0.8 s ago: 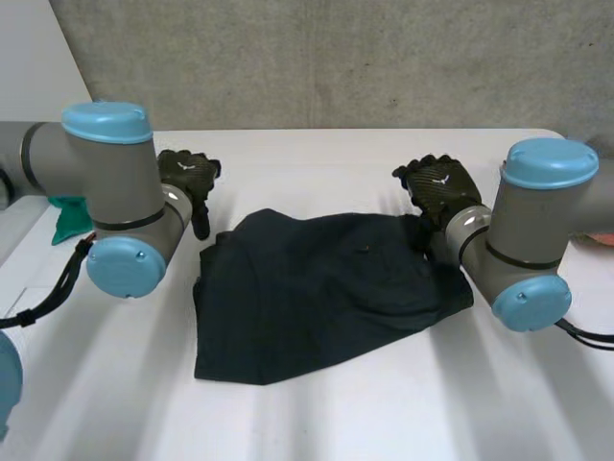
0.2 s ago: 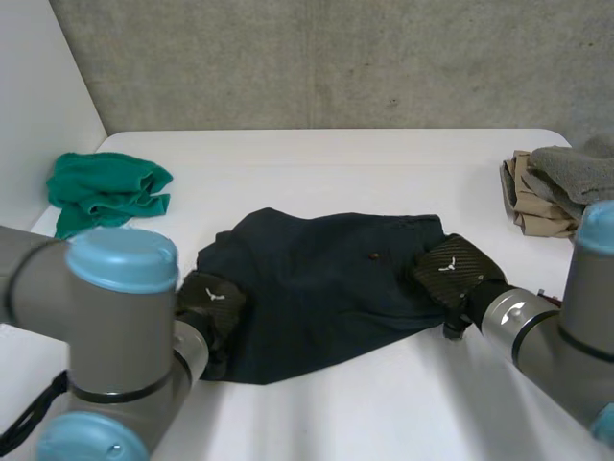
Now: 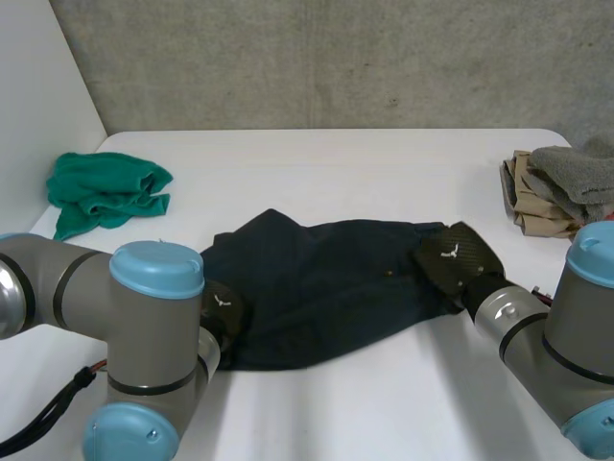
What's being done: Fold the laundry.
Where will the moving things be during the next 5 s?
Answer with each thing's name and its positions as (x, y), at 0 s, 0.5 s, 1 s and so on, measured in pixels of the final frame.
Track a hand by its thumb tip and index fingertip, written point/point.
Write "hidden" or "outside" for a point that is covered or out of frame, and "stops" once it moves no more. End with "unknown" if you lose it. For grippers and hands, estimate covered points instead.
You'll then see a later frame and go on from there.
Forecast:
dark navy shorts: (317, 287) (315, 196) (299, 176) (292, 184) (305, 260) (302, 262) (318, 281) (355, 216) (389, 151) (404, 172) (363, 207)
left robot hand: (221, 357)/(238, 338) (139, 145)/(157, 122) outside outside (167, 173)/(172, 104) (182, 358)/(199, 323) (186, 322)/(203, 297) (190, 303)/(209, 277) (238, 194)/(250, 121) (279, 215)/(291, 168) (276, 221)/(291, 195)
right robot hand: (449, 306)/(425, 279) (474, 141)/(455, 110) (483, 71)/(464, 47) (479, 69)/(457, 39) (443, 231)/(412, 160) (419, 323)/(394, 285) (442, 323)/(420, 297) (462, 331)/(441, 305) (436, 115)/(414, 85) (439, 104)/(416, 75) (438, 173)/(416, 124)

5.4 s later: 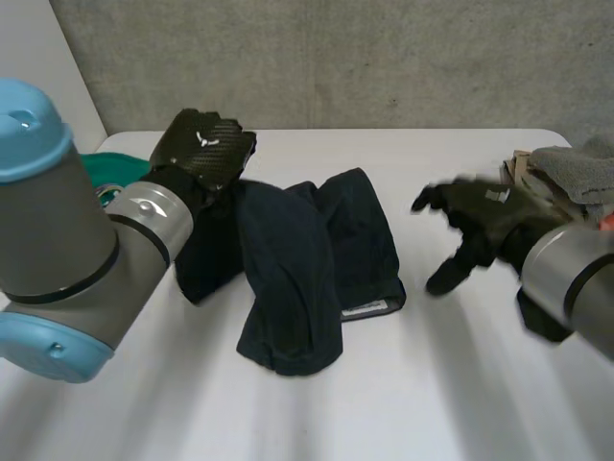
dark navy shorts: (293, 263) (296, 266) (301, 268) (321, 221) (343, 98) (335, 178) (333, 242) (331, 306) (332, 320) (322, 320) (321, 315)
left robot hand: (224, 206)/(242, 179) (233, 203)/(252, 175) (224, 208)/(242, 183) (200, 232)/(215, 213) outside (226, 206)/(243, 184) (237, 216)/(257, 190) (248, 226)/(271, 196) (262, 249)/(284, 228) (219, 264)/(239, 245) (200, 295)/(227, 245)
right robot hand: (433, 288)/(415, 208) (318, 367)/(324, 299) (338, 329)/(332, 300) (443, 242)/(425, 211) outside (425, 178)/(407, 151) (441, 262)/(419, 234) (457, 346)/(431, 317) (464, 369)/(437, 339) (458, 383)/(425, 348) (452, 360)/(424, 328)

